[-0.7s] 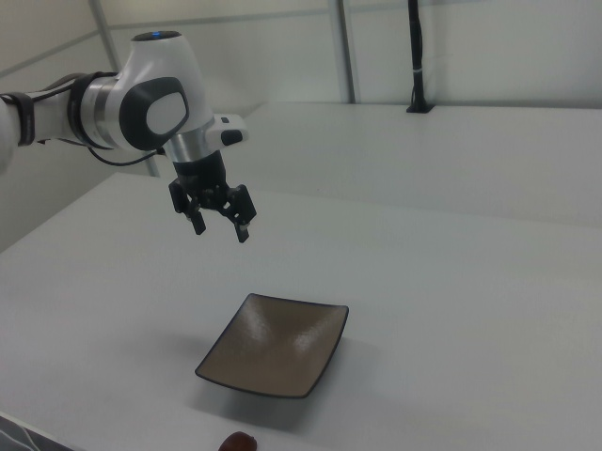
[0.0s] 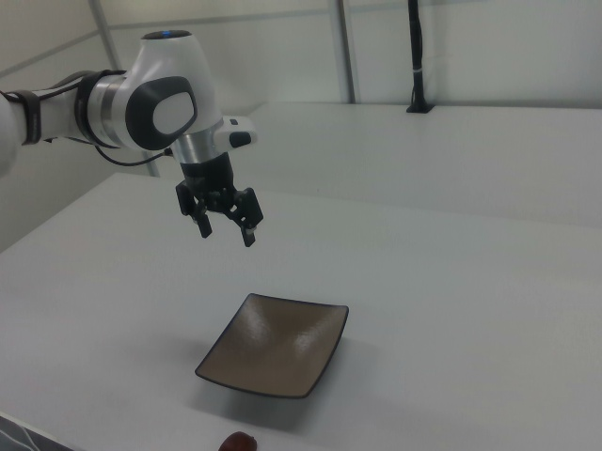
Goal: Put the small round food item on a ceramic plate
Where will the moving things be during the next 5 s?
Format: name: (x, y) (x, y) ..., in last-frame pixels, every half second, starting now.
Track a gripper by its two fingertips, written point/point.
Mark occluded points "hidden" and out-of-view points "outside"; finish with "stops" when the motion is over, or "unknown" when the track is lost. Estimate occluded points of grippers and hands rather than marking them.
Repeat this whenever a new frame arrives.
small reddish-brown food item: (237, 448) (237, 448) (237, 448) (237, 448) (237, 448) (237, 448) (238, 448) (241, 449) (244, 447) (242, 409) (247, 385)
gripper: (250, 244)/(211, 237) (251, 242)/(211, 234) (228, 254)/(188, 247) (222, 304)/(178, 292) (233, 370)/(189, 358) (249, 419)/(203, 401) (256, 444)/(211, 425) outside/(214, 443) outside (241, 431)/(235, 429) (246, 346)/(240, 344)

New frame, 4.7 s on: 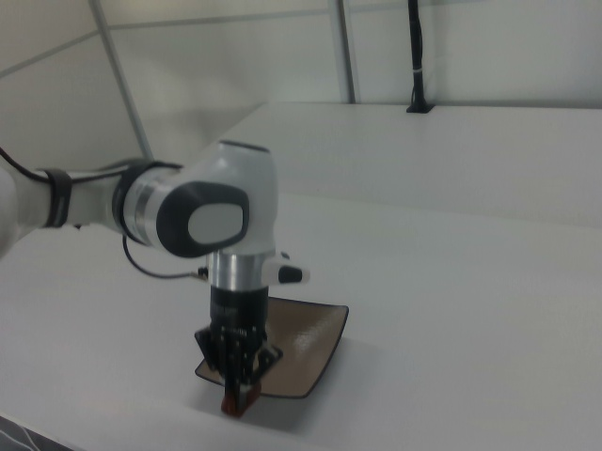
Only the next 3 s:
small reddish-brown food item: (241, 397) (250, 379) (260, 360) (269, 343) stops
gripper: (240, 408)/(234, 405) (257, 327)/(251, 325) (276, 325)/(268, 322) (287, 334)/(257, 324) (300, 280)/(264, 268) (264, 242)/(228, 230) (214, 232)/(176, 227)

